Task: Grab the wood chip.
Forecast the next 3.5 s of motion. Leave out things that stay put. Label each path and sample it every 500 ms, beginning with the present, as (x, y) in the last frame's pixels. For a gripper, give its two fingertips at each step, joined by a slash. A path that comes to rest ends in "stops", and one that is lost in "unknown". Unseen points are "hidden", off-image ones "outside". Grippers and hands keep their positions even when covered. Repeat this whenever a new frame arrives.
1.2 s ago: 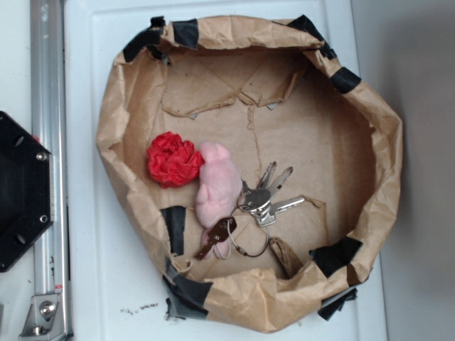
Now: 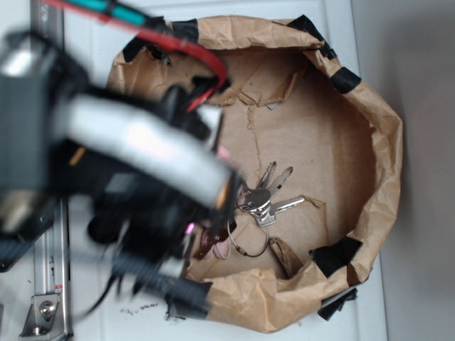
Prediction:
black robot gripper: (203, 135)/(174, 245) (256, 139)/(235, 227) (281, 186)/(261, 259) (285, 210)/(262, 271) (291, 224)/(263, 274) (297, 238)/(276, 266) (292, 202)/(281, 219) (291, 128)/(281, 146)

